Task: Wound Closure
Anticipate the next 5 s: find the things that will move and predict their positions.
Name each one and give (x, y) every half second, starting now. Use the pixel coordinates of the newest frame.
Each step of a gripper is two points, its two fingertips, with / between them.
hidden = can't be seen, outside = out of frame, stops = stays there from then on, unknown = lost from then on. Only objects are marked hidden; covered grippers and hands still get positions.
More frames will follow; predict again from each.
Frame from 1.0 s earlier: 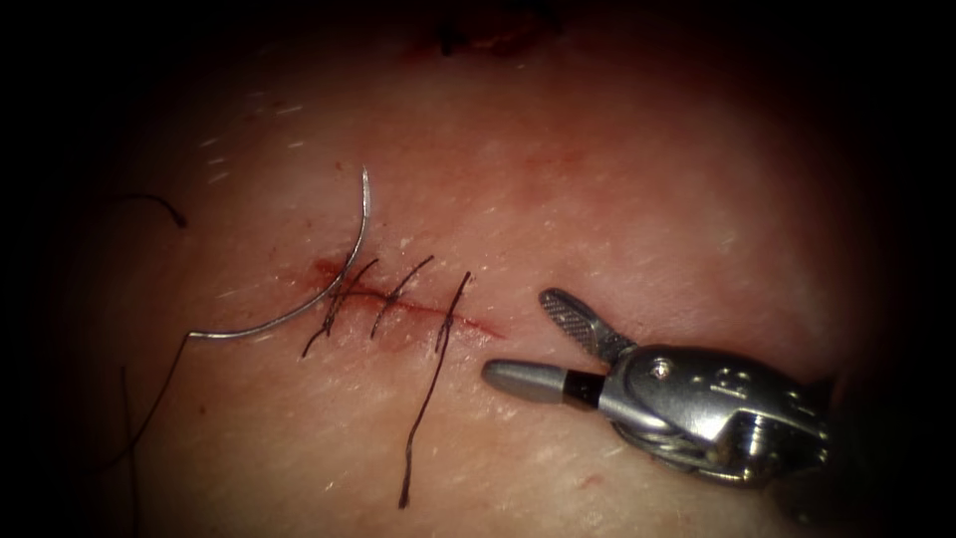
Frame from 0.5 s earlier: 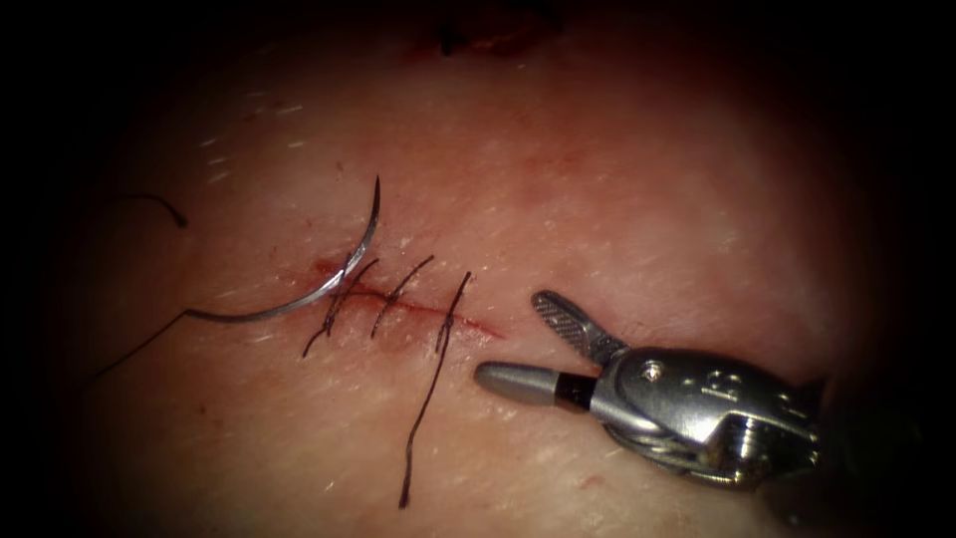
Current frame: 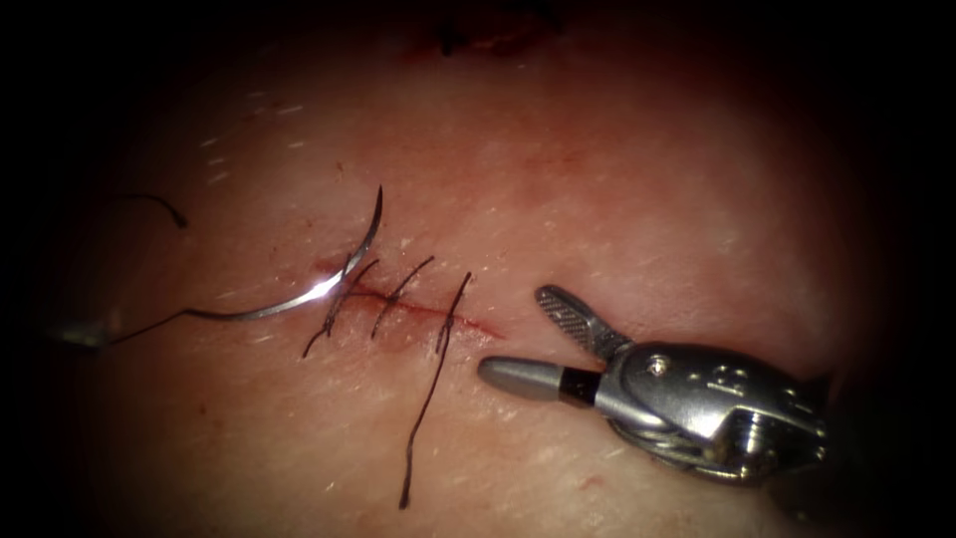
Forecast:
black suture thread piece: (414, 432) (414, 432) (414, 432) (422, 432) (434, 433) (447, 434) (442, 438) (442, 438) (438, 420) (393, 366) (395, 320)
left gripper: (60, 262)/(108, 338) (457, 305)/(475, 445) (442, 376)/(437, 510) (438, 408)/(426, 517) (442, 413)/(434, 485) (445, 418)/(442, 452) (438, 383)/(429, 477) (465, 390)/(450, 490) (466, 441)/(463, 457) (420, 361)/(419, 380) (433, 314)/(433, 336)
right gripper: (541, 290)/(478, 368) (592, 257)/(538, 351) (589, 259)/(537, 353) (586, 262)/(533, 357) (581, 266)/(528, 361) (577, 270)/(523, 365) (577, 272)/(521, 366) (577, 272)/(523, 366) (569, 276)/(515, 372) (470, 302)/(449, 411) (419, 256)/(395, 358)

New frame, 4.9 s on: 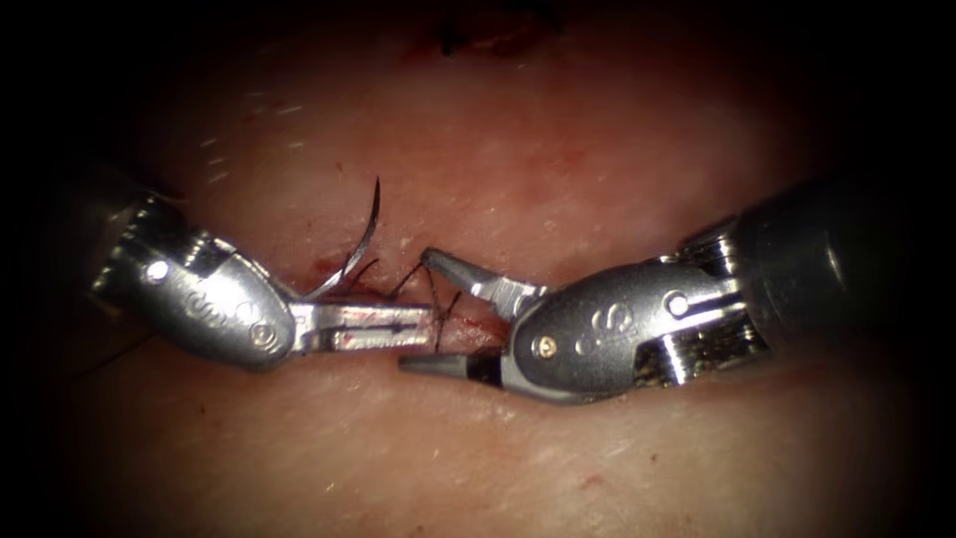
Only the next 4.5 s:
black suture thread piece: (396, 318) (394, 328) (391, 337) (334, 318) (261, 228) (284, 213) (285, 239) stops
left gripper: (433, 312)/(433, 335) (432, 321)/(431, 342) (431, 330)/(429, 349) (378, 308)/(376, 328) (306, 214)/(307, 233) (302, 160)/(321, 249) (212, 164)/(236, 288) (218, 156)/(243, 299) (301, 168)/(330, 336) (355, 225)/(379, 387)
right gripper: (424, 254)/(399, 363) (400, 262)/(382, 335) (375, 269)/(364, 307) (416, 265)/(395, 317) (555, 247)/(509, 353) (611, 242)/(563, 346) (610, 241)/(561, 345) (615, 215)/(569, 326) (626, 201)/(589, 319) (639, 229)/(618, 351)

